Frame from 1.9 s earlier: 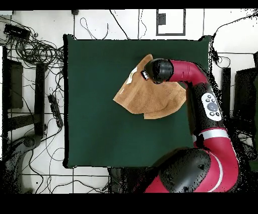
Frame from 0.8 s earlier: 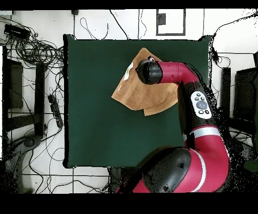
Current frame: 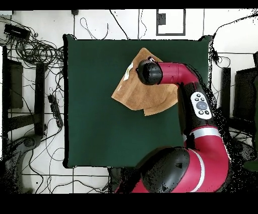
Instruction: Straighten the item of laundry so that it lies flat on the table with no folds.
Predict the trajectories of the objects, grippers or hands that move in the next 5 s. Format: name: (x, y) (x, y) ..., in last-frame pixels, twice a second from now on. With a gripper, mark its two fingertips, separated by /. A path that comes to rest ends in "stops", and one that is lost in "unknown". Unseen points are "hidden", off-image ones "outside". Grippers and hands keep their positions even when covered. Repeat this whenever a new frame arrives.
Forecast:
gripper: (142, 66)/(148, 61) (142, 66)/(148, 61) (141, 75)/(147, 70) (153, 89)/(160, 84) (168, 113)/(176, 110) (166, 129)/(175, 127) (163, 129)/(172, 128) (165, 131)/(173, 131) (165, 132)/(173, 132) (165, 125)/(173, 125) (161, 120)/(169, 121)

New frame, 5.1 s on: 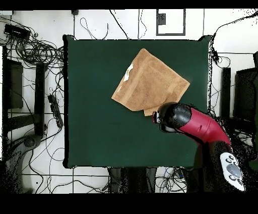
gripper: (159, 118)/(167, 118) (161, 103)/(169, 103) (163, 97)/(172, 97) (162, 96)/(170, 96) (163, 92)/(171, 92) (159, 92)/(167, 92) (147, 97)/(155, 97) (145, 101)/(153, 102) (146, 106)/(154, 107) (147, 109)/(154, 111) (154, 108)/(161, 110)

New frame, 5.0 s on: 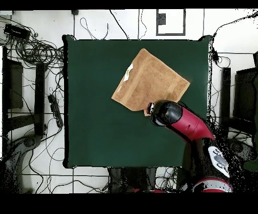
tan towel: (149, 84) (149, 84) (149, 84) (149, 84) (150, 84) (150, 84) (150, 84) (150, 84) (150, 85) (151, 86) (154, 90)
gripper: (153, 108)/(161, 110) (157, 109)/(164, 111) (159, 110)/(166, 112) (160, 110)/(167, 112) (160, 110)/(167, 112) (162, 110)/(162, 110) (162, 110)/(162, 110) (162, 110)/(162, 110) (163, 111)/(163, 111) (168, 115)/(168, 115) (171, 120)/(171, 120)

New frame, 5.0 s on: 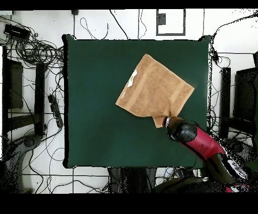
tan towel: (154, 90) (155, 92) (155, 93) (155, 93) (155, 93) (155, 94) (155, 94) (155, 94) (155, 96) stops
gripper: (171, 121)/(171, 121) (169, 124)/(169, 124) (168, 125)/(168, 125) stops

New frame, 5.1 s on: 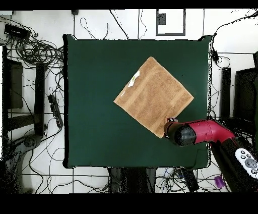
gripper: (167, 125)/(167, 125) (166, 126)/(167, 124) (166, 126)/(167, 124) (166, 127)/(166, 125) (165, 134)/(167, 130) (170, 140)/(173, 135) (168, 147)/(172, 140) (161, 146)/(165, 140) (161, 145)/(166, 140) (167, 142)/(173, 137) (175, 137)/(181, 133)

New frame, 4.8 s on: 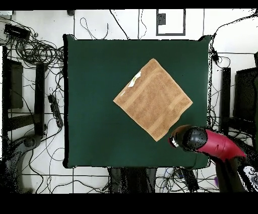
tan towel: (153, 100) (153, 100) (153, 100) (153, 100) (153, 100) (153, 100) (153, 100) (153, 100) (155, 98) (157, 96) (157, 96)
gripper: (172, 140)/(178, 135) (180, 134)/(186, 130) (187, 128)/(194, 125) (189, 119)/(197, 117) (184, 107)/(191, 106) (185, 106)/(192, 106) (185, 105)/(192, 105) (185, 104)/(192, 105) (188, 100)/(196, 100) (191, 95)/(199, 95) (192, 95)/(199, 95)

